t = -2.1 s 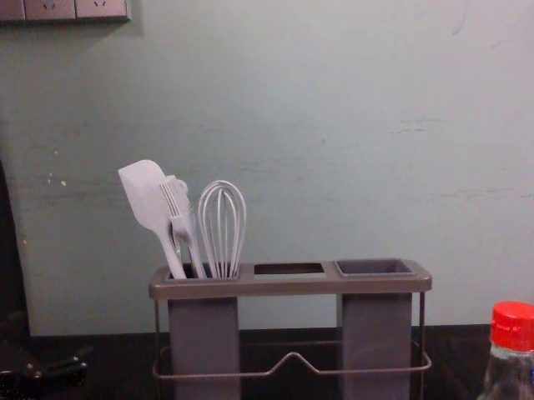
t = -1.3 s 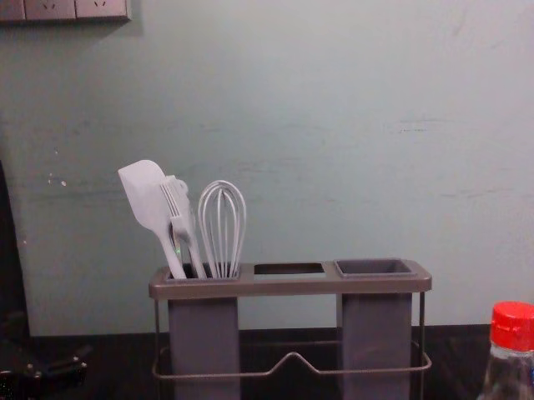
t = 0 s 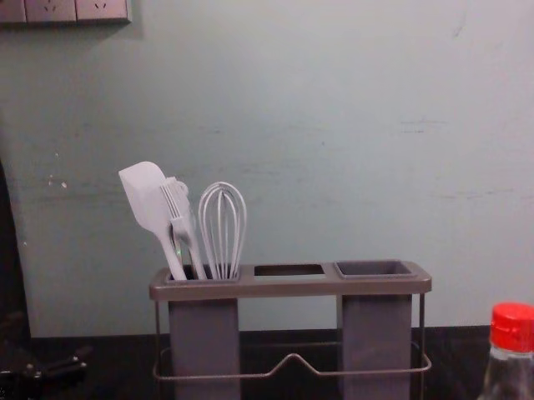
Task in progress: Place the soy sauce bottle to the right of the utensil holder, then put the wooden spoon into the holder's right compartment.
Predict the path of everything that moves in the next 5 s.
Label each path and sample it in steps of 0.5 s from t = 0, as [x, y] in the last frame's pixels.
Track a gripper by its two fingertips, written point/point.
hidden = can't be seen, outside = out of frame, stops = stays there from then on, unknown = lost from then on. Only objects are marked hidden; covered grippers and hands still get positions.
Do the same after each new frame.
soy sauce bottle with red cap: [510, 375] [510, 375] [510, 375] [510, 375] [510, 375] [509, 375] [511, 369] [523, 350] [529, 342] [502, 335] [478, 334]
robot's right gripper: outside outside outside [474, 364]/[525, 326] [465, 352]/[517, 315] [471, 349]/[503, 324] [485, 333]/[505, 317] [520, 289]/outside [529, 276]/outside [483, 274]/[505, 267] [462, 272]/[484, 266]

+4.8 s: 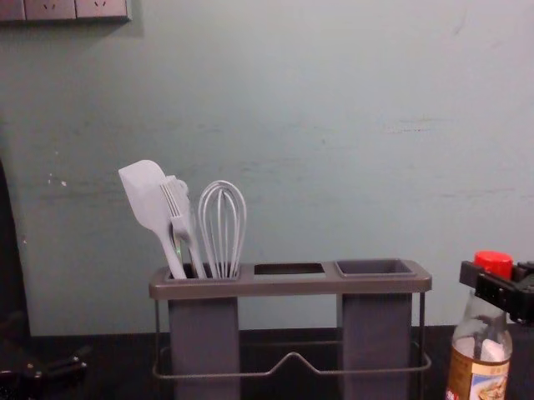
soy sauce bottle with red cap: [482, 335] [472, 333] [462, 337] stops
robot's right gripper: [466, 273]/[489, 267] [456, 270]/[479, 265] [446, 273]/[479, 264] [441, 270]/[498, 257] [457, 235]/[515, 223] [432, 250]/[490, 228] outside/[435, 388] outside outside outside outside

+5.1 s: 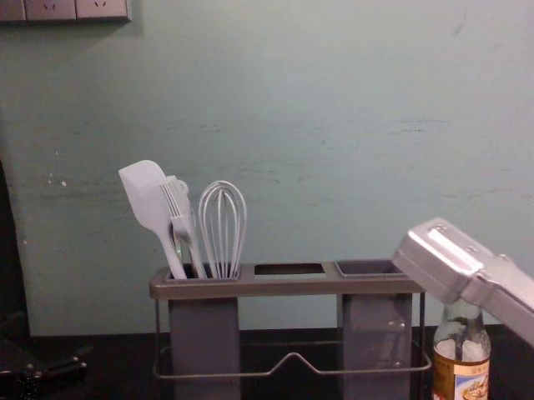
wooden spoon: hidden hidden hidden hidden hidden hidden hidden [426, 393] [484, 320] [504, 292] [511, 279]
robot's right gripper: outside outside outside outside outside outside outside outside [408, 296]/[460, 262] [434, 228]/[498, 197] [433, 227]/[498, 195]

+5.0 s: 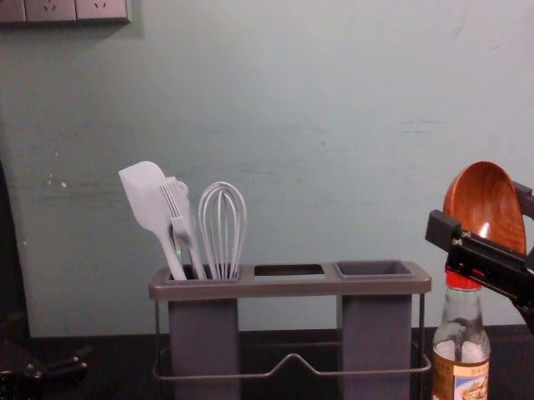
wooden spoon: [511, 279] [471, 231] [432, 183] [390, 141] [360, 123] [354, 147] [360, 178] [367, 208] [369, 231] [357, 281] [357, 281]
robot's right gripper: [433, 227]/[498, 195] [431, 216]/[496, 187] [376, 114]/[434, 97] [327, 74]/[380, 60] [305, 64]/[357, 46] [300, 83]/[351, 67] [311, 118]/[364, 106] [321, 148]/[374, 137] [322, 168]/[374, 157] [322, 169]/[385, 157] [328, 154]/[392, 143]

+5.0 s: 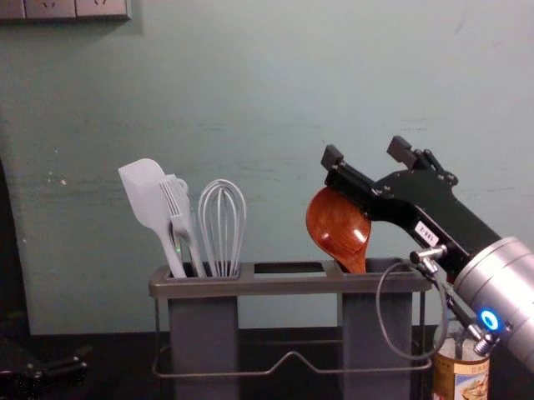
robot's right gripper: [328, 154]/[392, 143] [416, 58]/[488, 52] [512, 75]/outside [501, 193]/outside [495, 275]/outside [495, 303]/outside [503, 313]/outside [511, 318]/outside stops

